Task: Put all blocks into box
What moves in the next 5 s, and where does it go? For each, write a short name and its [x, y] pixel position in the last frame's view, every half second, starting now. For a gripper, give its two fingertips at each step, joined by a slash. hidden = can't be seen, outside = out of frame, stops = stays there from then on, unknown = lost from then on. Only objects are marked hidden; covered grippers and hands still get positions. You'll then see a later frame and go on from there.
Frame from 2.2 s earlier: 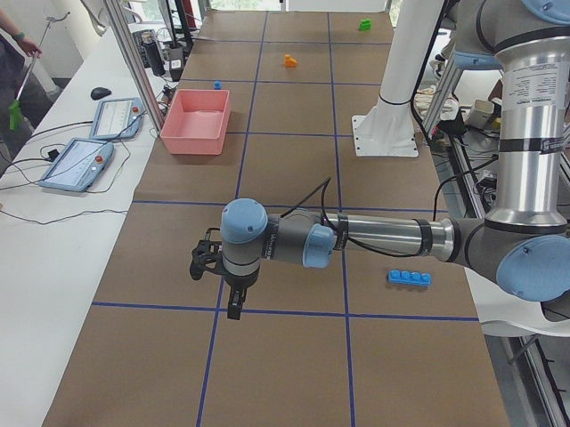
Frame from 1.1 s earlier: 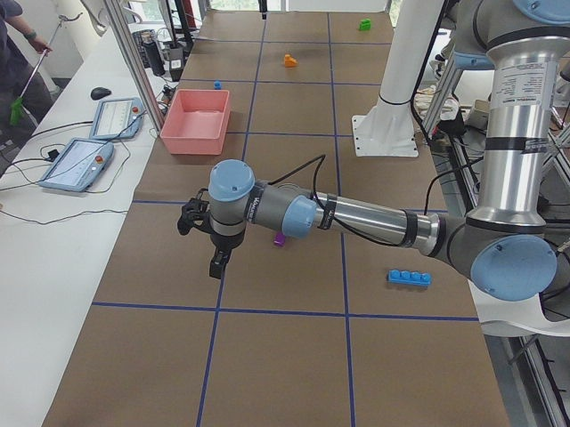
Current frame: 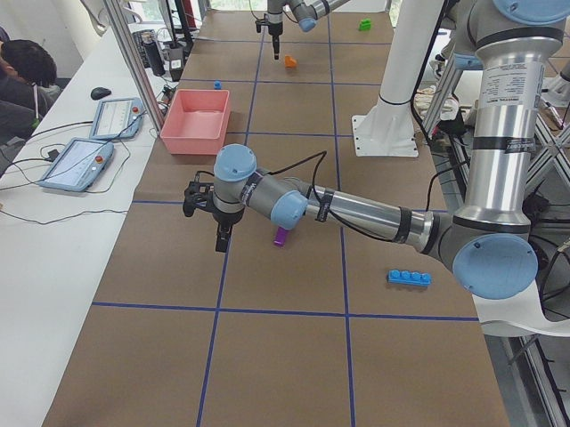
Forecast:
orange block: [290, 61] [289, 60] [287, 58] [279, 52] [265, 42] [249, 36] [228, 42] [202, 57] [196, 77] [193, 91] [193, 108]
robot's left gripper: [221, 248]/[227, 220] [222, 248]/[227, 220] [224, 246]/[230, 218] [232, 237]/[236, 210] [241, 231]/[243, 204] [254, 231]/[244, 208] [270, 227]/[256, 209] [281, 230]/[265, 214] [291, 234]/[274, 220] [293, 235]/[275, 221] [290, 239]/[274, 226]
robot's right gripper: [277, 60]/[276, 52] [290, 65]/[288, 57] [289, 63]/[288, 60] [281, 49]/[281, 46] [266, 40]/[266, 37] [247, 36]/[249, 32] [225, 38]/[226, 35] [200, 56]/[202, 53] [193, 76]/[195, 72] [190, 90]/[191, 86] [186, 91]/[188, 83]

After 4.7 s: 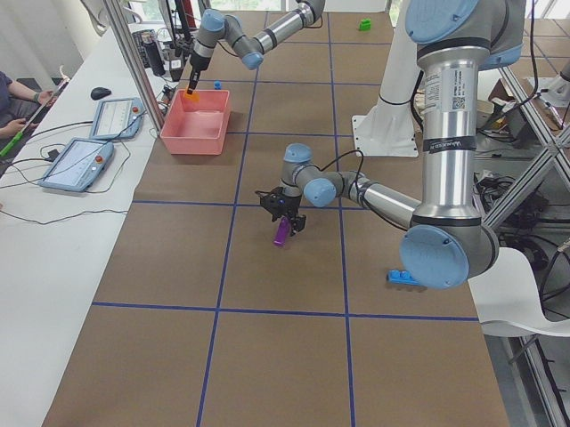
orange block: [191, 96] [194, 120] [195, 129] stops
purple block: [281, 232] [281, 232] [278, 219] [271, 196] [263, 171] [239, 122] [220, 108] [207, 104] [193, 100] [194, 110] [198, 121]
robot's left gripper: [291, 235]/[275, 222] [289, 240]/[273, 228] [285, 233]/[277, 227] [290, 216]/[284, 211] [268, 171]/[262, 165] [246, 124]/[241, 119] [220, 106]/[216, 100] [204, 101]/[201, 95] [197, 104]/[194, 98] [193, 106]/[190, 100] [192, 110]/[189, 104]
robot's right gripper: [189, 93]/[190, 88] [183, 84]/[185, 74] [180, 56]/[182, 46] [197, 52]/[197, 43] [211, 72]/[210, 62] [218, 82]/[216, 71] [219, 85]/[218, 74] [219, 88]/[218, 77] [220, 93]/[218, 82] [218, 90]/[217, 85] [208, 70]/[207, 66]

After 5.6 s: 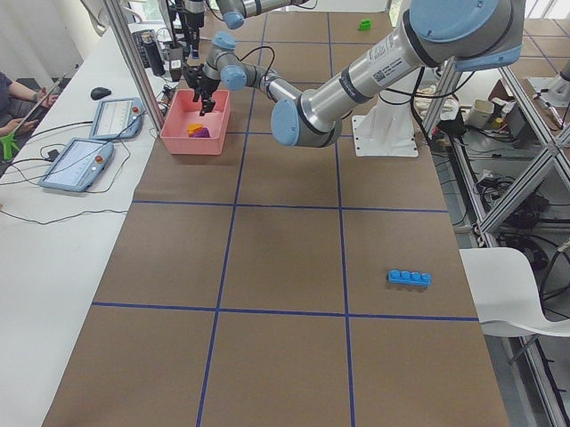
small blue block: hidden hidden hidden [201, 96] [205, 109] [208, 120] stops
robot's left gripper: [200, 115]/[195, 104] [200, 113]/[194, 99] [208, 129]/[206, 116] [231, 168]/[233, 153] [265, 203]/[267, 186] [298, 246]/[298, 223] [330, 281]/[325, 255] [343, 276]/[337, 250] [356, 273]/[352, 248] [374, 273]/[372, 249] [385, 278]/[384, 254]
robot's right gripper: [196, 56]/[197, 53] [195, 63]/[195, 60] [198, 84]/[198, 79] [201, 100]/[202, 96] [199, 100]/[202, 91] [205, 86]/[209, 78] [229, 67]/[233, 59] [256, 52]/[257, 43] [271, 46]/[270, 36] [278, 42]/[276, 32] [280, 42]/[278, 32]

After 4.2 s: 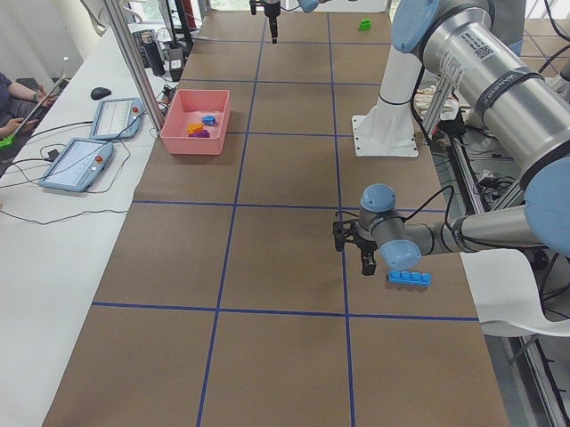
robot's left gripper: [364, 272]/[360, 248] [379, 275]/[378, 251] [388, 279]/[388, 255] [395, 281]/[395, 257] [399, 284]/[399, 260] [401, 283]/[401, 260] [401, 282]/[402, 265] [403, 275]/[403, 266] [403, 238]/[402, 229] [378, 184]/[376, 175] [347, 158]/[346, 149]
robot's right gripper: [275, 44]/[273, 34] [278, 42]/[277, 32] [280, 42]/[278, 32] [280, 42]/[278, 32] [284, 40]/[282, 30] [294, 31]/[289, 22] [298, 22]/[292, 14] [297, 15]/[291, 7] [297, 10]/[291, 3] [297, 9]/[292, 1] [306, 6]/outside

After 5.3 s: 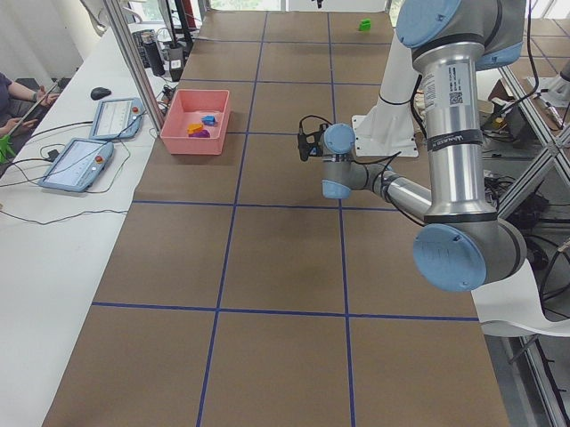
orange block: [195, 129] [195, 129] [195, 129] [195, 129] [195, 129] [195, 129] [195, 129] [195, 129] [188, 129] [184, 129] [183, 128]
long blue block: hidden hidden [272, 123] [262, 119] [252, 115] [228, 108] [204, 101] [198, 102] [203, 119] [205, 130] [205, 131]
robot's left gripper: [324, 152]/[323, 143] [294, 140]/[292, 131] [264, 125]/[263, 116] [255, 122]/[254, 113] [251, 121]/[250, 112] [225, 113]/[223, 105] [201, 105]/[199, 97] [196, 106]/[193, 98] [190, 107]/[187, 99] [196, 113]/[188, 95] [197, 114]/[189, 94]
robot's right gripper: [319, 8]/[313, 1] [343, 13]/[337, 7] [359, 21]/[354, 15] [365, 23]/[360, 17] [366, 25]/[361, 19] [365, 25]/[361, 20] [366, 25]/[361, 21] [365, 26]/[363, 24] [363, 26]/[361, 24] [360, 26]/[358, 25] [351, 23]/[349, 22]

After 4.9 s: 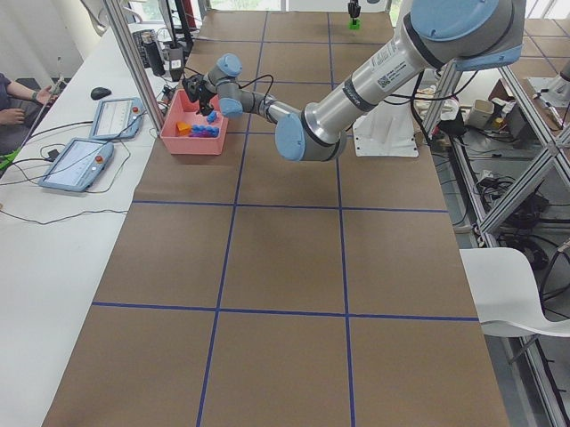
green block: [354, 24] hidden hidden hidden hidden [211, 62] [209, 76] [206, 95] [202, 114] [201, 121] [201, 121]
robot's left gripper: [197, 114]/[188, 94] [197, 114]/[189, 94] [197, 113]/[188, 94] [188, 112]/[180, 91] [163, 127]/[158, 107] [161, 174]/[164, 159] [175, 211]/[181, 195] [186, 224]/[192, 208] [191, 236]/[201, 217] [195, 265]/[210, 243] [207, 285]/[225, 260]
robot's right gripper: [354, 25]/[352, 23] [332, 11]/[331, 9] outside outside [238, 13]/[239, 12] [217, 51]/[218, 50] [199, 80]/[200, 77] [198, 96]/[200, 92] [201, 87]/[204, 77] [219, 57]/[217, 47] [241, 30]/[238, 23]

